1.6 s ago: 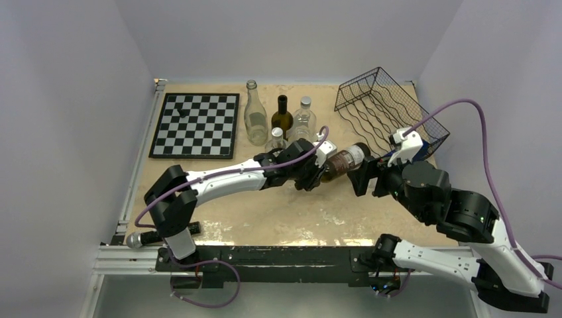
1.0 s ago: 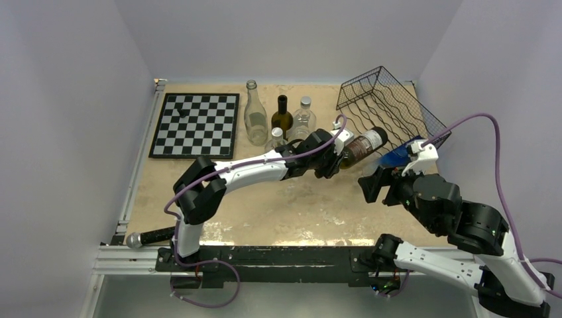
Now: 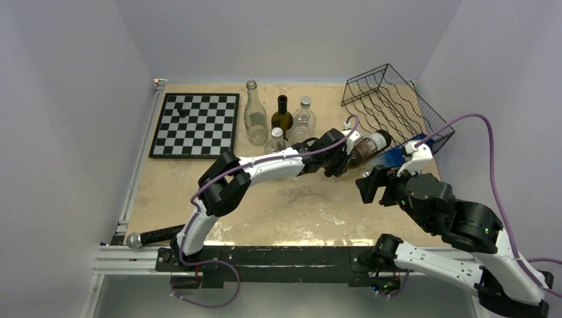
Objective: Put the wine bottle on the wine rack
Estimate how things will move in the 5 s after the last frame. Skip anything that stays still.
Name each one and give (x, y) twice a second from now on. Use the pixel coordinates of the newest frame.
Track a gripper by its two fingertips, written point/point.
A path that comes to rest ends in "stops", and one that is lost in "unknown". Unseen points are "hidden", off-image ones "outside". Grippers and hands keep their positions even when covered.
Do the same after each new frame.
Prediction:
brown wine bottle with white label: (366, 148) (375, 141) (384, 134) (388, 132) (393, 134) (393, 135) (390, 135) (389, 135) (389, 135) (391, 133) (393, 131)
robot's left gripper: (340, 165)/(346, 170) (352, 160)/(358, 165) (364, 154)/(369, 158) (367, 152)/(372, 156) (372, 146)/(382, 153) (367, 146)/(383, 157) (363, 141)/(380, 152) (352, 146)/(366, 157) (351, 148)/(357, 153) (351, 150)/(356, 153) (357, 149)/(360, 150)
robot's right gripper: (356, 179)/(382, 176) (355, 180)/(381, 177) (350, 186)/(376, 183) (349, 190)/(374, 187) stops

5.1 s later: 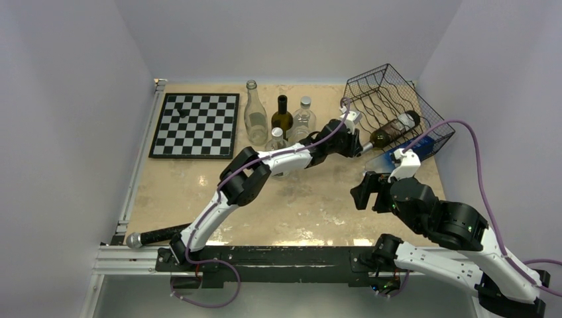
brown wine bottle with white label: (393, 130) (394, 132) (388, 134) (388, 134) (388, 134) (385, 137) (380, 141) stops
black wire wine rack: (396, 112) (396, 112) (396, 112) (396, 112) (396, 112) (392, 115) (387, 119) (383, 121) (379, 122) stops
blue glass bottle: (402, 155) (402, 155) hidden (395, 160) stops
robot's left gripper: (358, 147)/(362, 149) (345, 147)/(359, 153) (331, 146)/(345, 156) (279, 130)/(298, 143) (252, 143)/(273, 152) (250, 146)/(271, 155) (248, 149)/(269, 159) (248, 153)/(269, 162) (246, 152)/(270, 162) (247, 144)/(272, 152) (269, 131)/(292, 141)
robot's right gripper: (351, 189)/(377, 187) (351, 186)/(377, 185) (363, 154)/(390, 158) (355, 104)/(368, 108) (350, 85)/(367, 90) (343, 90)/(357, 97) (333, 99)/(345, 106) (317, 115)/(330, 119) (324, 91)/(345, 96) (319, 106)/(340, 103) (320, 133)/(340, 128)

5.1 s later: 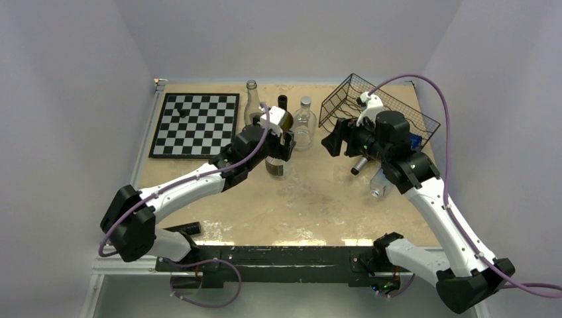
squat clear bottle with dark label: (278, 155) (279, 155) (286, 160) (292, 165) (294, 167) (294, 167) (295, 167) (295, 171) (292, 180) (284, 184) (276, 182)
robot's left gripper: (274, 131)/(294, 142) (282, 130)/(290, 135) (297, 141)/(304, 147) (293, 138)/(312, 156) (237, 137)/(264, 146) (212, 153)/(240, 154) (217, 155)/(244, 156) (236, 169)/(260, 174) (253, 183)/(271, 188) (251, 185)/(270, 190) (241, 179)/(263, 184)
robot's right gripper: (323, 140)/(343, 137) (325, 157)/(345, 154) (326, 162)/(346, 162) (327, 164)/(347, 165) (296, 144)/(317, 134) (287, 157)/(305, 145) (292, 156)/(300, 151) (302, 161)/(310, 157) (304, 185)/(311, 184) (301, 210)/(307, 208) (294, 221)/(301, 216)

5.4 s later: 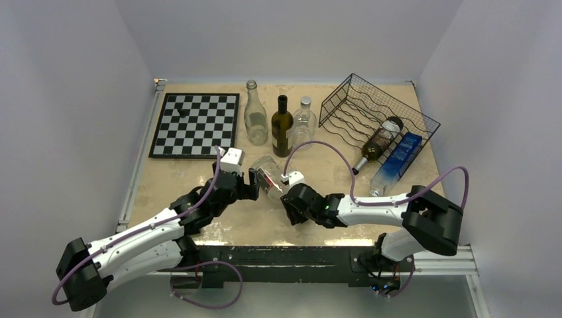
squat clear bottle with dark label: (270, 180) (266, 179) (268, 172) (291, 167) (315, 163) (341, 155) (370, 147) (399, 141) (414, 135) stops
robot's left gripper: (237, 176)/(259, 181) (233, 178)/(256, 183) (229, 181)/(252, 185) (226, 180)/(249, 184) (224, 179)/(248, 184) (225, 176)/(249, 182) (224, 173)/(247, 179) (224, 174)/(247, 180) (223, 174)/(247, 180) (221, 173)/(245, 178) (217, 174)/(243, 179)
robot's right gripper: (288, 215)/(298, 209) (282, 208)/(293, 202) (280, 202)/(288, 198) (295, 205)/(303, 201) (319, 205)/(327, 200) (349, 184)/(358, 182) (376, 156)/(386, 157) (395, 155)/(404, 159) (397, 147)/(405, 151) (394, 141)/(410, 151) (377, 124)/(402, 131)

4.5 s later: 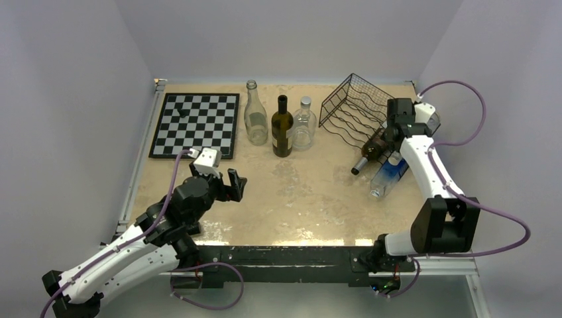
squat clear bottle with silver cap: (303, 125) (303, 125) (303, 125) (303, 125) (304, 126) (308, 138) (306, 165) (286, 173) (285, 173) (285, 174) (284, 181)
robot's left gripper: (221, 173)/(245, 178) (217, 174)/(243, 179) (216, 174)/(241, 181) (213, 177)/(238, 183) (213, 176)/(238, 183) (214, 177)/(239, 183) (222, 181)/(246, 188) (229, 190)/(252, 195) (231, 189)/(254, 193) (232, 190)/(254, 194) (241, 198)/(262, 202)
robot's right gripper: (394, 140)/(411, 150) (373, 124)/(398, 129) (313, 122)/(335, 117) (300, 104)/(314, 101) (299, 104)/(308, 101) (309, 119)/(318, 117) (302, 144)/(311, 140) (280, 156)/(289, 151) (274, 159)/(287, 150) (279, 163)/(287, 157) (288, 163)/(296, 161)

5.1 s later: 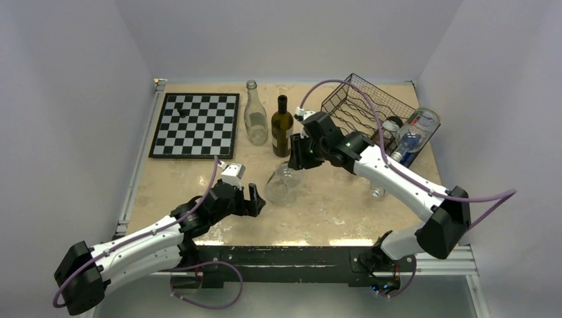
squat clear bottle with silver cap: (284, 182) (279, 187) (277, 190) (274, 185) (272, 182) (271, 178) (272, 176) (288, 178) (313, 171) (355, 143) (369, 117)
robot's left gripper: (244, 197)/(264, 201) (248, 199)/(268, 204) (243, 199)/(264, 203) (239, 190)/(261, 194) (231, 191)/(254, 194) stops
robot's right gripper: (290, 165)/(298, 163) (291, 183)/(298, 181) (291, 206)/(297, 202) (295, 221)/(301, 216) (290, 215)/(298, 209) (287, 209)/(296, 203) (286, 205)/(293, 201) (304, 207)/(311, 202) (329, 201)/(337, 196) (356, 175)/(366, 174) (361, 144)/(371, 145)

